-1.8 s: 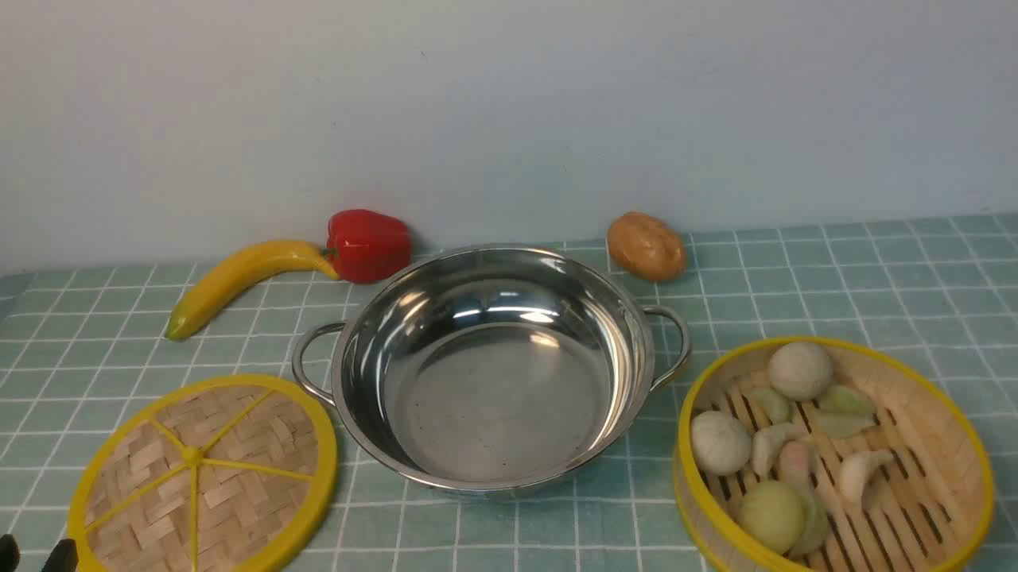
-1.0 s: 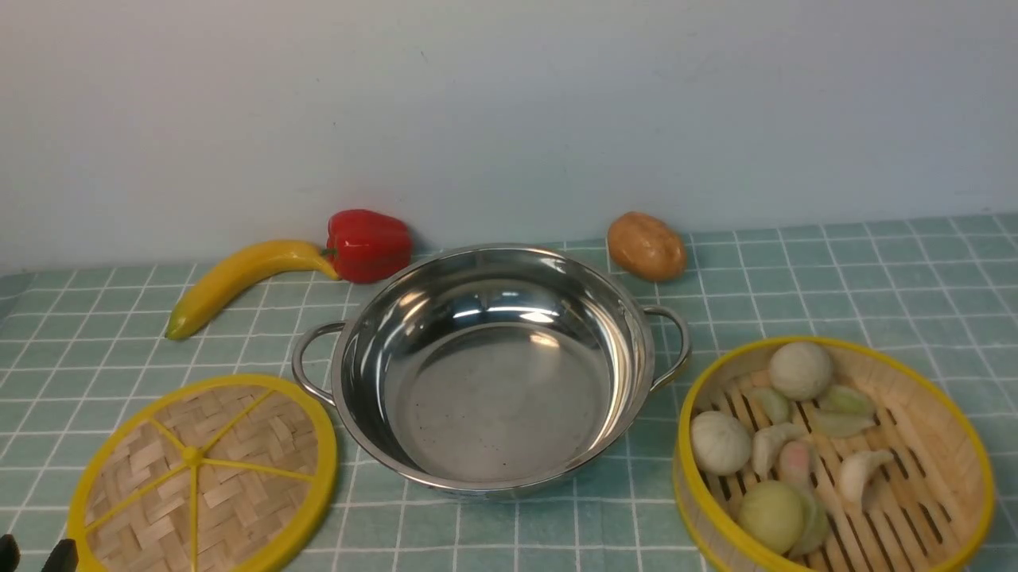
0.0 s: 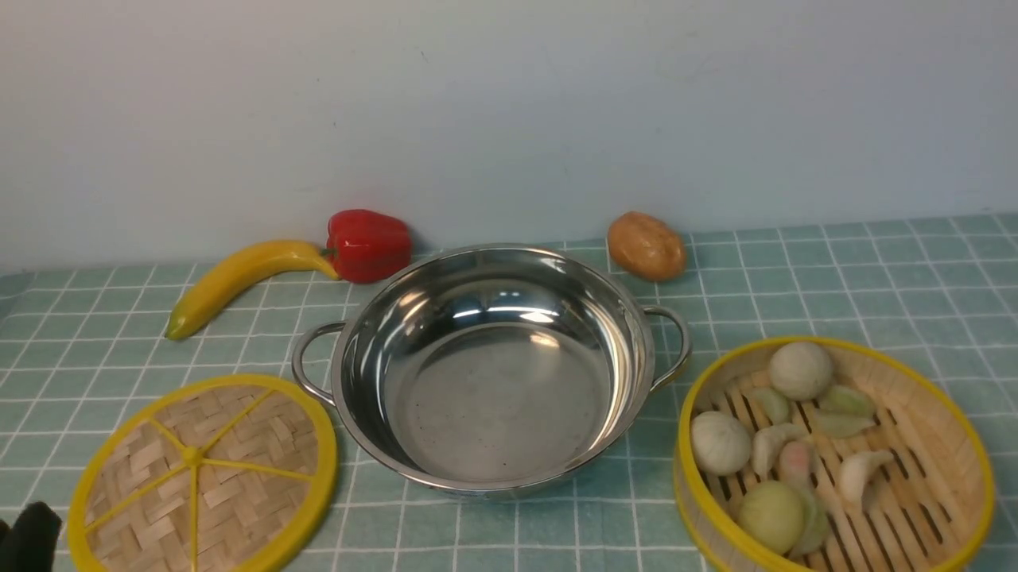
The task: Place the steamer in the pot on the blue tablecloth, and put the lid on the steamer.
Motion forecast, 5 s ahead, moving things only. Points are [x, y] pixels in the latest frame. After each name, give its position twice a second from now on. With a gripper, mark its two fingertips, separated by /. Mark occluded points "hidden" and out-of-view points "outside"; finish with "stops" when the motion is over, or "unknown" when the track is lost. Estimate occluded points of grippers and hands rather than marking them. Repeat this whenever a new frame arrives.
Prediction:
yellow-rimmed bamboo steamer with dumplings: [833, 464] [833, 464] [833, 464] [833, 464] [833, 464] [833, 464] [867, 477] [900, 489] [700, 367] [526, 295] [494, 330]
robot's left gripper: [10, 531]/[61, 529] outside outside outside outside/[22, 485] [84, 472]/[119, 472] [89, 444]/[128, 444] [93, 422]/[134, 423] [92, 420]/[135, 420] [93, 413]/[136, 413] [97, 394]/[139, 395]
robot's right gripper: outside outside outside outside outside [992, 456]/outside [965, 493]/[989, 495] outside [949, 244]/[960, 244] [631, 253]/[639, 252] [599, 279]/[607, 278]

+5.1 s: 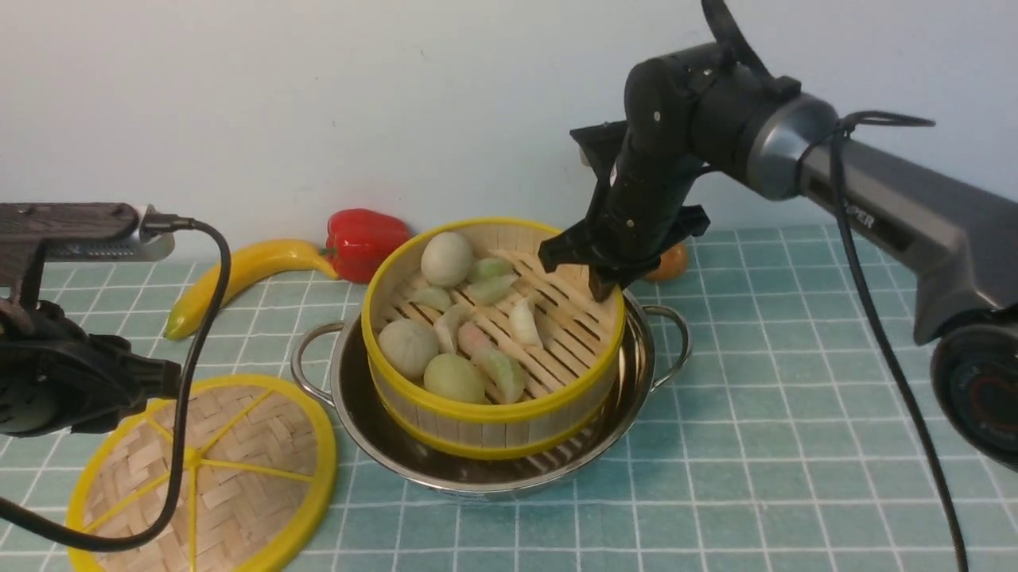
yellow-rimmed bamboo steamer with dumplings: [493, 338] [485, 356] [491, 362] stops
robot's left gripper: [97, 394]/[139, 394] [98, 386]/[140, 387] [98, 386]/[140, 387] [142, 401]/[181, 400] [175, 443]/[210, 443] [170, 431]/[205, 431] [161, 438]/[196, 437] [182, 445]/[187, 445] [99, 348]/[101, 348] [167, 398]/[190, 398] [158, 418]/[213, 417]
robot's right gripper: [598, 287]/[605, 286] [589, 307]/[597, 305] [577, 308]/[599, 304] [567, 231]/[610, 224] outside outside outside outside outside outside outside

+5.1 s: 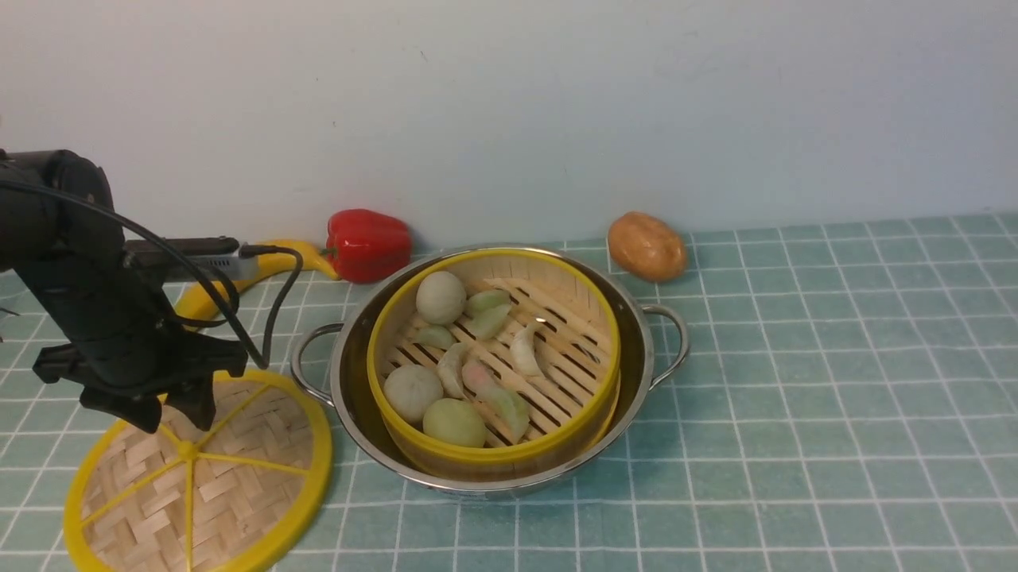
yellow-rimmed woven bamboo lid: [197, 475] [197, 475] [140, 467] [302, 269] [462, 301] [482, 306] [469, 275] [468, 323] [471, 358] [484, 348] [483, 339]
robot's left gripper: [158, 418]/[208, 418] [170, 447]/[208, 447] [157, 452]/[175, 452] [193, 199]/[212, 202] [443, 275]/[457, 280] [467, 280]/[482, 285] [456, 237]/[472, 242] [425, 266]/[442, 271] [451, 321]/[466, 327] [480, 315]/[494, 321] [468, 302]/[482, 309]

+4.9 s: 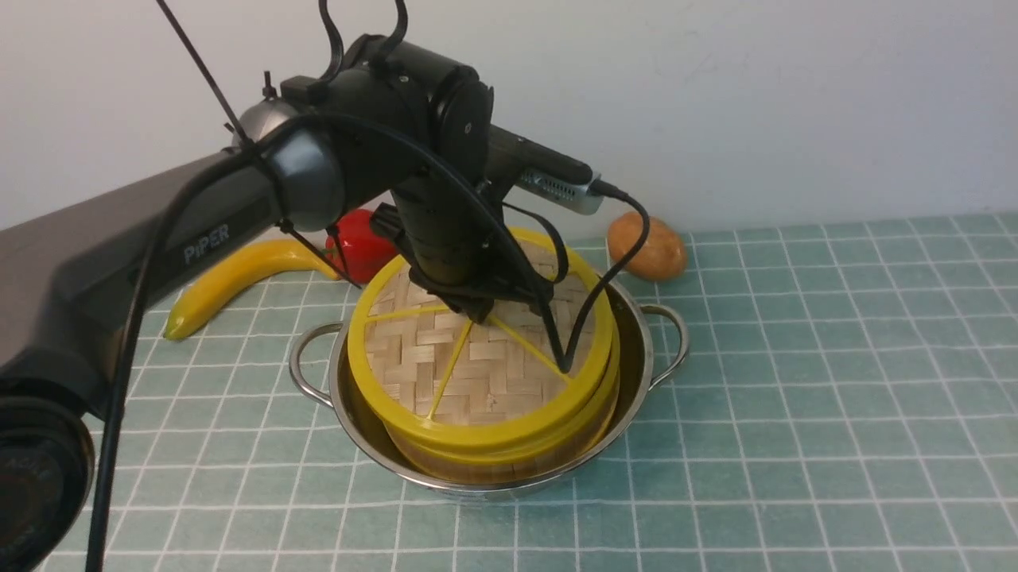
robot's left gripper: [468, 302]/[482, 309] [482, 301]/[496, 308] [478, 312]/[492, 319] [478, 313]/[493, 321] [424, 161]/[508, 200] outside outside outside outside outside outside/[4, 548]

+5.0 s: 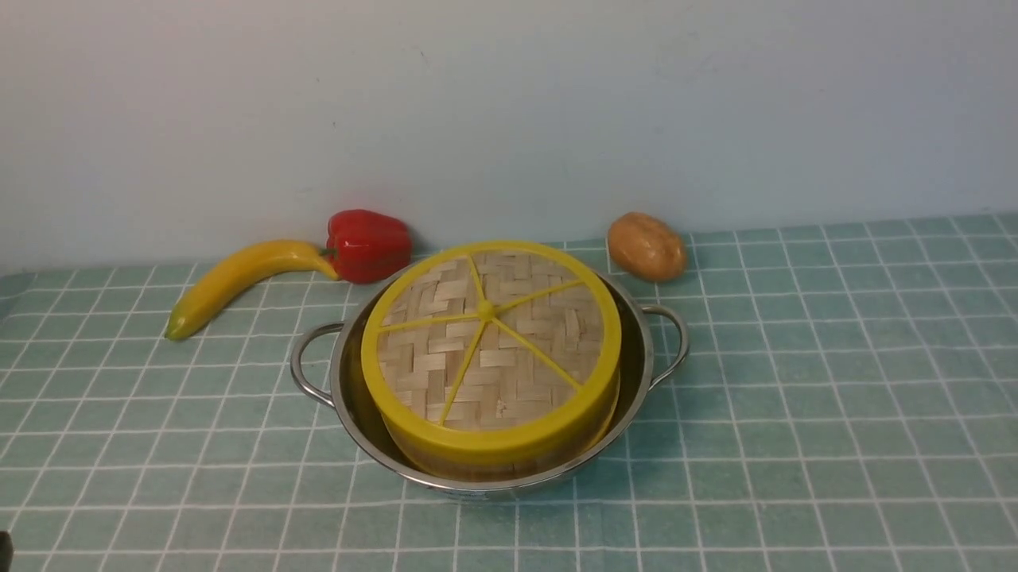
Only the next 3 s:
robot's left gripper: outside/[4, 548] outside/[10, 557] outside/[13, 557] outside/[16, 558] stops

